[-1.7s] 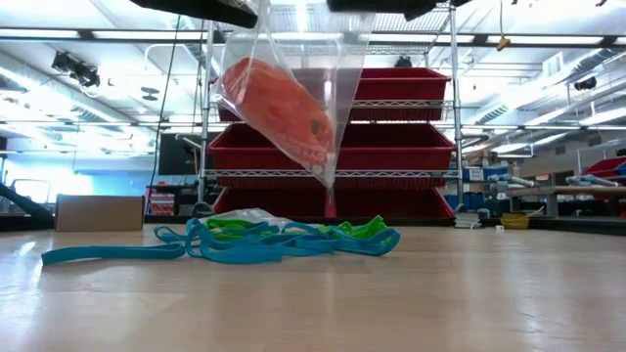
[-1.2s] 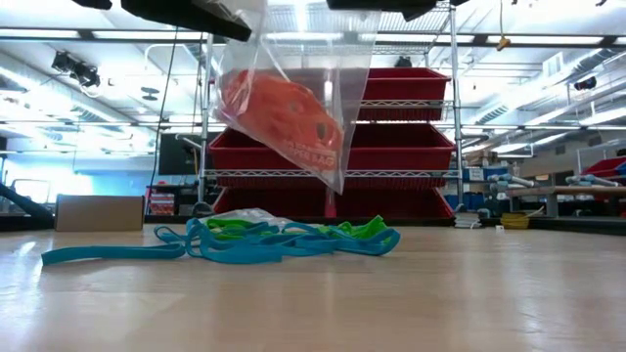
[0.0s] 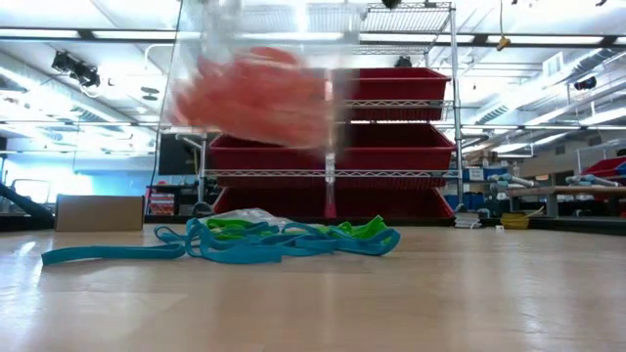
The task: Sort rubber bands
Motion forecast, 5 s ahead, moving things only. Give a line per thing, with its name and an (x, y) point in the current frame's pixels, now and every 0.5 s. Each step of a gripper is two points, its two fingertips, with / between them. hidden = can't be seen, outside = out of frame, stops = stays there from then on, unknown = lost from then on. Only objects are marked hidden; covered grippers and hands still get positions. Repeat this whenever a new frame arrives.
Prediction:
clear zipper bag of orange rubber bands: (262, 65) (264, 71) (266, 77) (275, 82) (267, 80) (268, 81) (270, 79) (269, 84) (266, 87) (262, 95) (237, 127)
robot's left gripper: outside outside outside (291, 6)/outside (272, 3)/(271, 1) (275, 1)/(275, 1) outside outside outside (254, 0)/outside (198, 74)/(198, 74)

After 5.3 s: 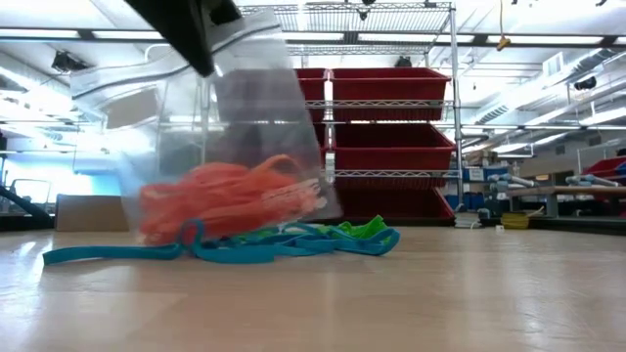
clear zipper bag of orange rubber bands: (212, 139) (256, 112) (275, 98) (279, 92) (269, 96) (277, 89) (280, 84) (276, 83) (273, 85) (267, 89) (255, 91)
robot's left gripper: (206, 69)/(206, 69) (238, 29)/(238, 29) (248, 7)/(248, 7) (256, 3)/(256, 3) (245, 9)/(244, 8) (237, 13)/(234, 10) outside outside (249, 4)/(247, 1) (225, 20)/(219, 11) (206, 18)/(205, 17)

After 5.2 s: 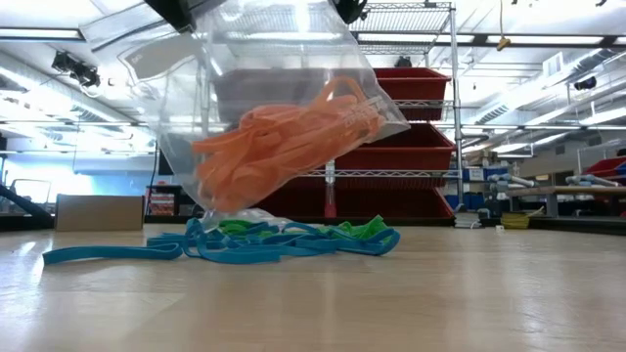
clear zipper bag of orange rubber bands: (249, 91) (249, 92) (249, 91) (253, 93) (261, 111) (271, 109) (270, 85) (386, 80) hidden hidden hidden
robot's left gripper: (192, 29)/(184, 21) (179, 32)/(175, 29) (168, 52)/(139, 34) (143, 103)/(141, 103) (162, 84)/(141, 75) outside (112, 68)/(93, 46) (109, 133)/(95, 113) (114, 130)/(103, 108) (116, 123)/(105, 96) (137, 134)/(135, 110)
robot's right gripper: outside outside outside outside (290, 19)/(290, 19) (300, 50)/(300, 50) (291, 19)/(291, 19) outside outside outside outside

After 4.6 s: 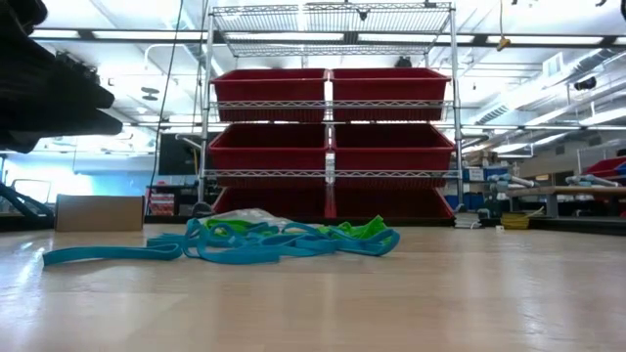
clear zipper bag of orange rubber bands: hidden hidden hidden (620, 227) hidden (603, 236) stops
robot's left gripper: (119, 124)/(110, 97) (136, 135)/(134, 110) (140, 139)/(138, 114) (136, 143)/(131, 118) (136, 142)/(130, 116) (131, 147)/(123, 120) (133, 145)/(126, 118) (182, 67)/(179, 44) (266, 122)/(273, 118) (265, 171)/(271, 165) (291, 207)/(299, 208)
robot's right gripper: outside outside outside outside outside outside outside (424, 20)/(421, 34) (343, 97)/(344, 105) (338, 111)/(339, 116) (339, 117)/(341, 122)

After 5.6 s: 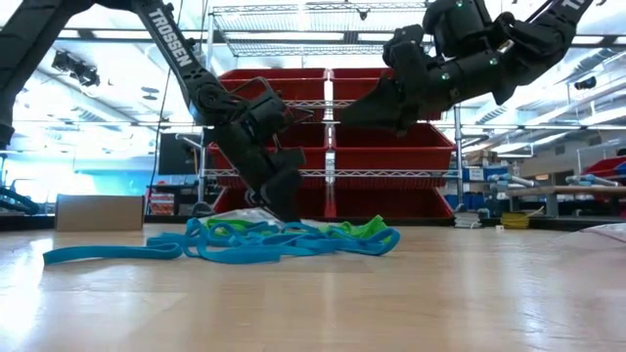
empty clear zipper bag: (295, 222) (312, 203) (316, 183) (325, 175) (322, 171) (321, 172) (324, 171) (327, 170) (327, 169) stops
robot's left gripper: (296, 231)/(297, 231) (308, 187)/(308, 187) (304, 148)/(304, 148) (313, 128)/(313, 128) (317, 113)/(317, 113) (316, 114)/(316, 114) (315, 114)/(315, 114) (316, 113)/(316, 113) (328, 102)/(327, 98) (318, 119)/(317, 115) (321, 109)/(321, 109)
robot's right gripper: (339, 116)/(341, 122) (346, 132)/(347, 136) (344, 121)/(344, 119) (346, 128)/(346, 125) (346, 130)/(346, 127) (344, 124)/(344, 121) (342, 115)/(341, 112) (345, 125)/(345, 124) (342, 115)/(342, 115) (338, 100)/(338, 100) (339, 104)/(339, 104)

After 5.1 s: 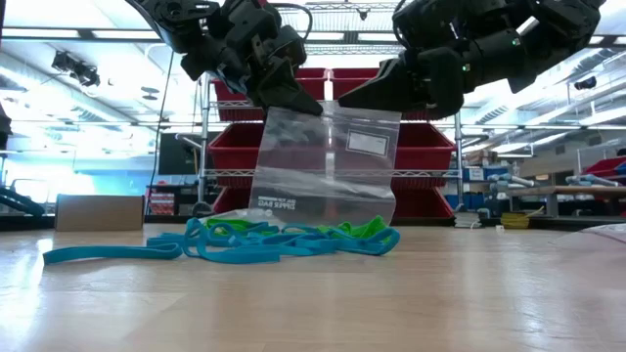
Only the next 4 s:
empty clear zipper bag: (325, 164) (322, 166) (318, 168) (318, 168) (322, 143) (333, 112) (339, 99) (337, 95) (336, 92)
robot's left gripper: (320, 111)/(320, 111) (314, 123)/(314, 123) (307, 125)/(306, 125) (315, 115)/(315, 114) (307, 83)/(307, 83) (315, 58)/(315, 57) (312, 45)/(310, 42) (284, 58)/(275, 45) (271, 92)/(261, 76)
robot's right gripper: (340, 103)/(339, 102) (344, 102)/(341, 101) (352, 118)/(350, 115) (357, 124)/(352, 127) (357, 129)/(353, 132) (345, 101)/(344, 104) (342, 89)/(342, 89) (339, 70)/(339, 70) (337, 50)/(337, 50)

